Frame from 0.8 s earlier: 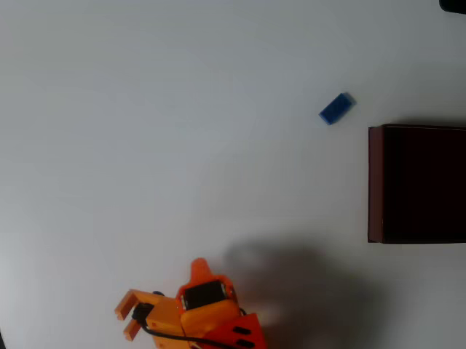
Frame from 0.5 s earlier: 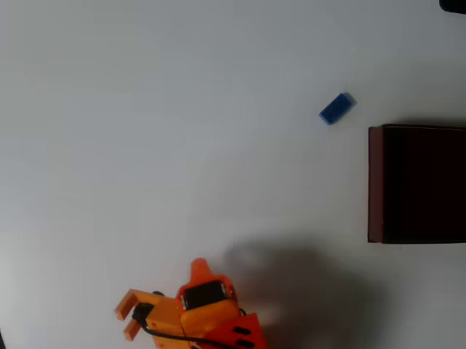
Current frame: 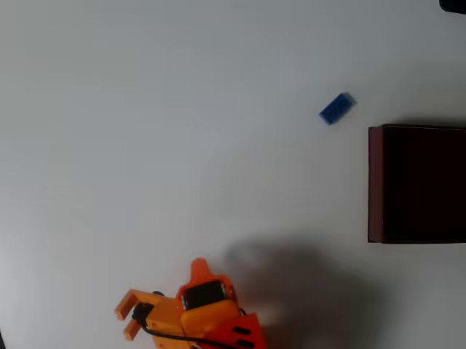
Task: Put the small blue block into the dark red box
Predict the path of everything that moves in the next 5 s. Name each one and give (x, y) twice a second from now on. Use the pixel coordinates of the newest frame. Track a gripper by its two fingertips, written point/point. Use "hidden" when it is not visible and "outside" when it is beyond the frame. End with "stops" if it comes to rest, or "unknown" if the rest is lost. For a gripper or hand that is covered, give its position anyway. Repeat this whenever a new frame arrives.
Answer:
gripper: (203, 270)/(203, 270) (198, 268)/(198, 268) (239, 251)/(245, 246) (287, 215)/(315, 216) (302, 182)/(328, 198) (294, 136)/(319, 160) (306, 114)/(330, 139) (317, 107)/(339, 131) (319, 106)/(339, 129) (328, 110)/(336, 118) (335, 114)/(341, 120)

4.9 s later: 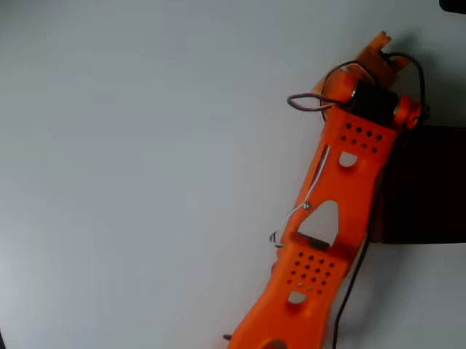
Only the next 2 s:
gripper: (331, 110)/(337, 116) (413, 146)/(421, 153) (425, 193)/(440, 201) (425, 203)/(442, 200) (237, 241)/(237, 241)

